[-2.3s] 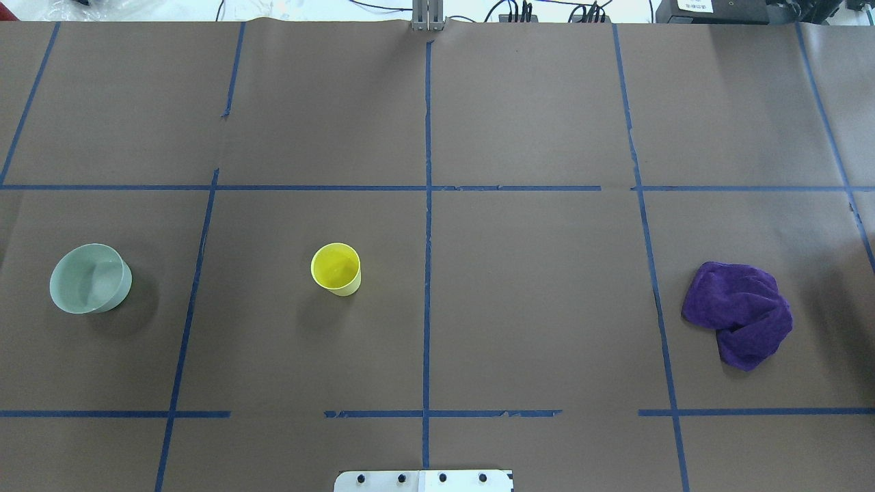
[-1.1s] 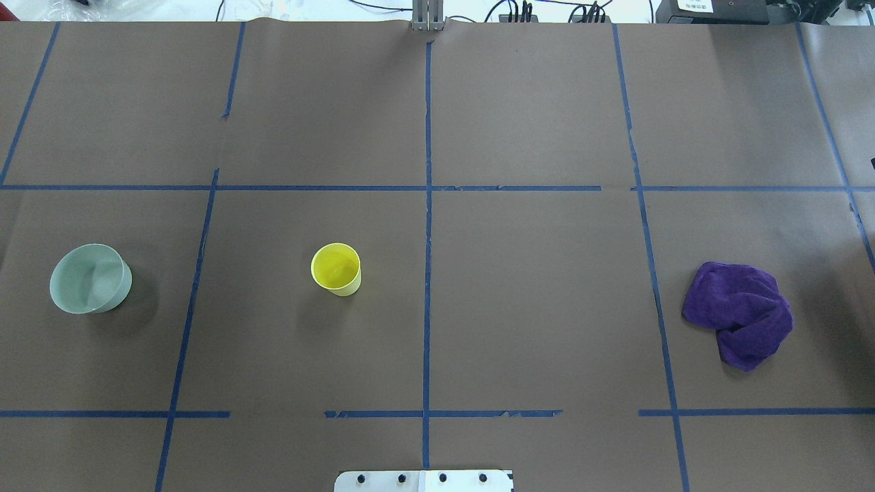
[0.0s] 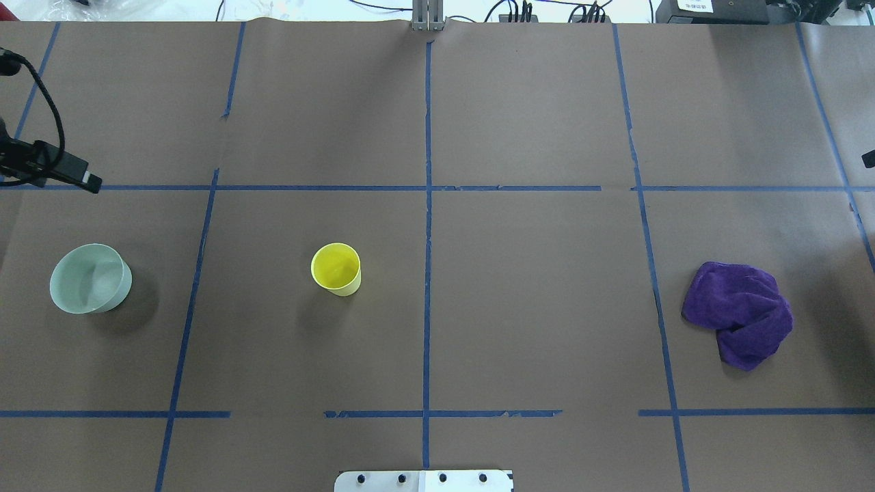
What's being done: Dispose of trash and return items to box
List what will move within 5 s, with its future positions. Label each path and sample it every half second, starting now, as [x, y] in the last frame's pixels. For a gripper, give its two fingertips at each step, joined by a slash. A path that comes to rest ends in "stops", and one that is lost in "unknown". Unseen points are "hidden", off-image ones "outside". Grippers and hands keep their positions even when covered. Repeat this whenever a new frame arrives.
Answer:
yellow cup: [336, 269] [336, 269] [336, 269] [336, 269] [336, 269] [337, 270] [343, 269] [224, 202] [122, 156] hidden hidden
robot's left gripper: [50, 180]/[100, 187] [177, 208]/[230, 205] [257, 242]/[309, 236] [276, 260]/[328, 254] [282, 275]/[332, 271] [297, 281]/[332, 278] [326, 278]/[328, 278] [251, 179]/[253, 179] [28, 162]/[30, 163] outside outside
robot's right gripper: [863, 170]/outside [862, 168]/outside [861, 169]/outside [860, 171]/outside [861, 174]/outside [861, 176]/outside [855, 178]/outside [846, 180]/outside [830, 186]/[869, 179] [816, 195]/[852, 189] [805, 202]/[840, 196]

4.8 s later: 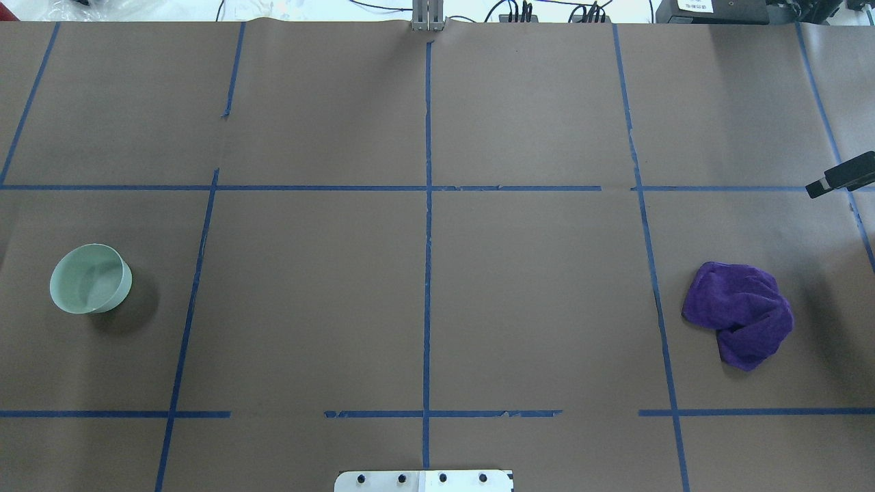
purple cloth: [740, 313] [740, 313] [740, 313] [740, 313] [740, 313] [740, 313] [740, 313] [739, 313] [744, 308] [779, 274] hidden
robot's left gripper: outside outside outside outside outside outside outside outside outside outside outside/[29, 253]
robot's right gripper: [808, 199]/[844, 193] [801, 205]/[837, 199] [797, 208]/[832, 202] [797, 209]/[831, 202] [792, 204]/[828, 200] [770, 219]/[810, 224] [762, 276]/[806, 280] [742, 305]/[788, 308] [750, 315]/[767, 317] [796, 263]/[797, 264] outside

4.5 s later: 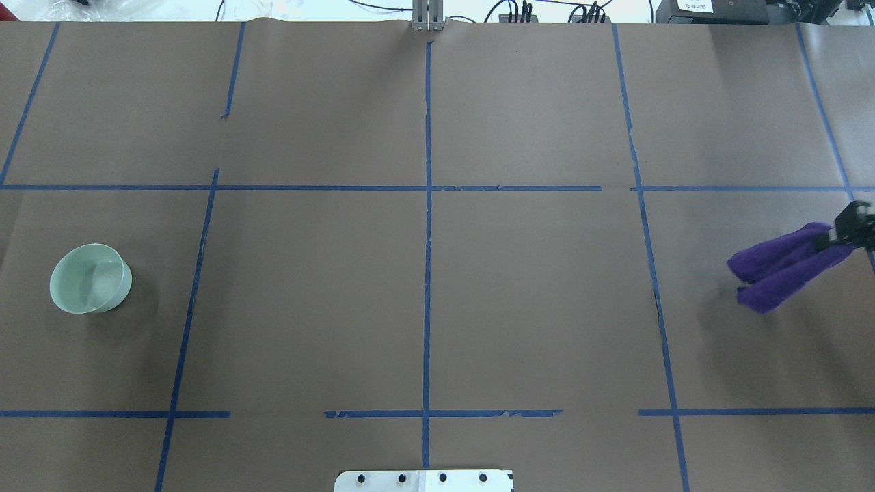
pale green bowl: [90, 279] [91, 279] [92, 280] [95, 281] [111, 283] [91, 250] [19, 210] hidden hidden hidden hidden
robot's left gripper: outside outside/[31, 255] [35, 266]/[77, 278] [74, 287]/[93, 294] [85, 283]/[96, 287] [60, 236]/[61, 236] outside outside outside outside outside
robot's right gripper: [809, 253]/[810, 254] outside outside outside outside outside outside outside outside outside outside

